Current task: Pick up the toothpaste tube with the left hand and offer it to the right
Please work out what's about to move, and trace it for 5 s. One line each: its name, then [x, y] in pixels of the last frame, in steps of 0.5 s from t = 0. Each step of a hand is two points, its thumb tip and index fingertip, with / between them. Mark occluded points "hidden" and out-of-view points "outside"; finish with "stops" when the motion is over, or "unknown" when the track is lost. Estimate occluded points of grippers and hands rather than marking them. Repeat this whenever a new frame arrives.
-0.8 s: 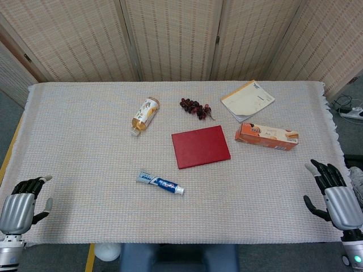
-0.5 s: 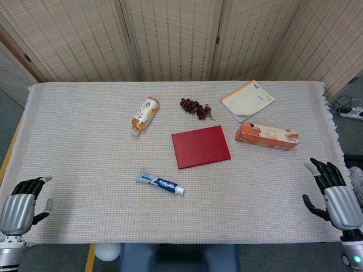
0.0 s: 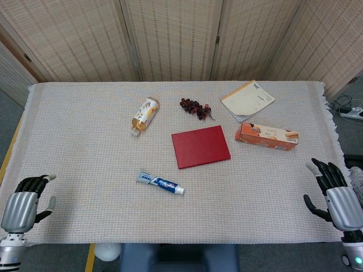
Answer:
left robot hand: [54, 197]/[55, 176] [102, 195]/[111, 172] [139, 193]/[153, 172] [153, 190]/[166, 175] [155, 189]/[164, 178] [157, 189]/[161, 178] [160, 189]/[162, 177] [159, 187]/[161, 174] [158, 186]/[159, 174] [158, 188]/[159, 176] [157, 189]/[158, 177]
right robot hand: [305, 196]/[306, 163] [305, 195]/[306, 163] [305, 194]/[306, 162] [305, 193]/[307, 161] [306, 193]/[307, 161] [300, 192]/[300, 160] [263, 190]/[256, 159] [218, 186]/[205, 158] [196, 183]/[182, 155] [189, 181]/[173, 153] [186, 180]/[170, 151]

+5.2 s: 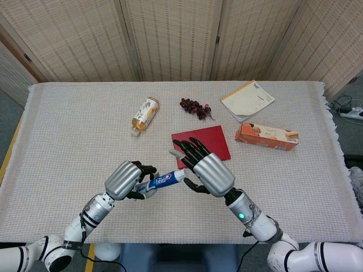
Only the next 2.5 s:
blue and white toothpaste tube: [160, 182] [160, 182] [156, 186] [152, 185] [147, 182] [150, 180]
left robot hand: [156, 190]/[157, 177] [155, 191]/[156, 178] [154, 192]/[156, 180] [151, 191]/[153, 180] [142, 187]/[147, 176] [142, 182]/[151, 167]
right robot hand: [185, 179]/[170, 150] [185, 177]/[170, 148] [183, 177]/[167, 149] [192, 177]/[177, 149] [239, 171]/[233, 141] [265, 172]/[260, 141]

